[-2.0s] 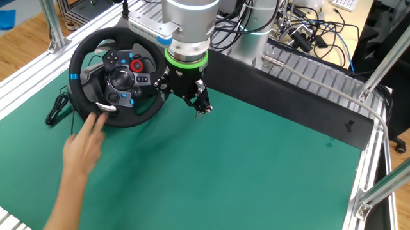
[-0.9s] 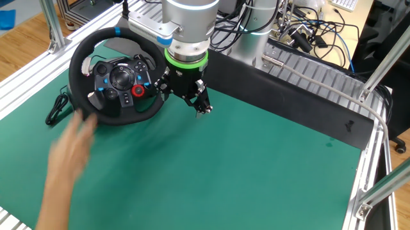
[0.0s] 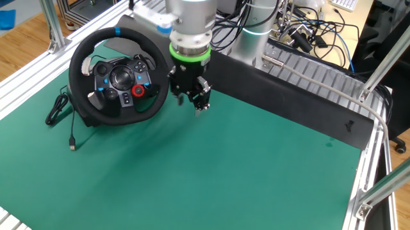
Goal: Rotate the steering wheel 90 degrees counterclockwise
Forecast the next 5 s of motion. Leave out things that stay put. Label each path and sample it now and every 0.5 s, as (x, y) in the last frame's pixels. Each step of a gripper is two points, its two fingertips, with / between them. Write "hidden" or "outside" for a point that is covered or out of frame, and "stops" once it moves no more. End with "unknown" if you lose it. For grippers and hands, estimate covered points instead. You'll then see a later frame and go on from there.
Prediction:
gripper: (200, 114)/(181, 103) (204, 112)/(200, 109) (211, 108)/(211, 108) (211, 107)/(211, 107) (200, 104)/(200, 104) (191, 98)/(191, 98) (187, 99)/(187, 99) (187, 99)/(187, 99) (187, 100)/(187, 100) (187, 98)/(187, 98) (183, 87)/(183, 87)

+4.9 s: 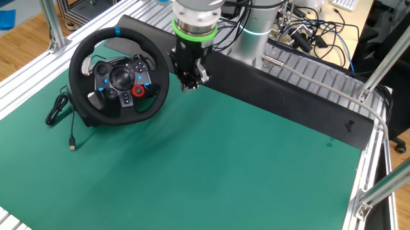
gripper: (183, 87)/(183, 87) (168, 63)/(163, 59) (150, 39)/(145, 34) (145, 32)/(135, 24) (132, 31)/(115, 20) (125, 30)/(107, 19) (124, 30)/(106, 20) (124, 30)/(106, 20) (122, 36)/(104, 25) (117, 40)/(99, 30) (108, 37)/(92, 29)

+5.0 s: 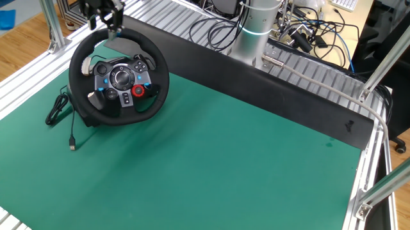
black steering wheel: (118, 77) (118, 77) (118, 77) (118, 77) (118, 77) (119, 77) (121, 82) (121, 83) stops
gripper: (108, 37)/(92, 29) (103, 35)/(91, 29) (102, 37)/(87, 28) (102, 40)/(93, 34) (101, 42)/(92, 36) (98, 44)/(90, 40) (95, 55)/(88, 51) (99, 60)/(91, 56) (102, 62)/(91, 57) (105, 55)/(85, 43) (103, 46)/(84, 33)

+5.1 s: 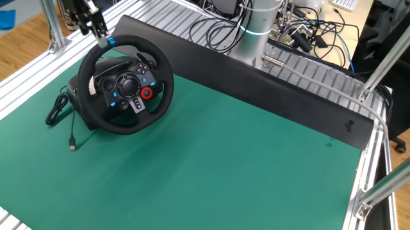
gripper: (103, 44)/(86, 33) (115, 40)/(102, 31) (127, 37)/(115, 27) (129, 39)/(117, 29) (133, 42)/(120, 31) (131, 47)/(118, 37) (126, 50)/(117, 42) (114, 50)/(107, 45) (109, 55)/(101, 50) (100, 66)/(92, 61) (101, 65)/(92, 58)

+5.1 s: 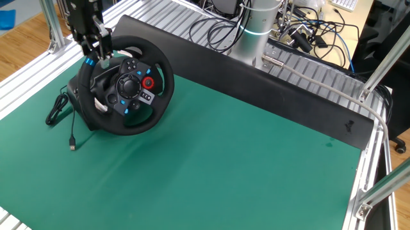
gripper: (101, 64)/(91, 57) (105, 56)/(83, 41) (104, 53)/(84, 39) (110, 48)/(92, 34) (122, 42)/(105, 28) (127, 43)/(111, 30) (129, 49)/(114, 37) (126, 51)/(116, 43) (117, 48)/(110, 43) (110, 56)/(102, 51) (109, 64)/(101, 59)

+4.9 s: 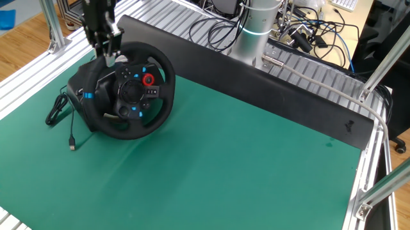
black steering wheel: (123, 90) (123, 91) (122, 88) (120, 82) (119, 77) stops
gripper: (108, 64)/(100, 59) (105, 69)/(97, 64) (106, 65)/(94, 58) (107, 56)/(86, 41) (101, 50)/(83, 37) (102, 49)/(85, 37) (100, 48)/(87, 39) (97, 51)/(89, 46) (95, 55)/(88, 51) (99, 45)/(85, 36) (112, 47)/(90, 35)

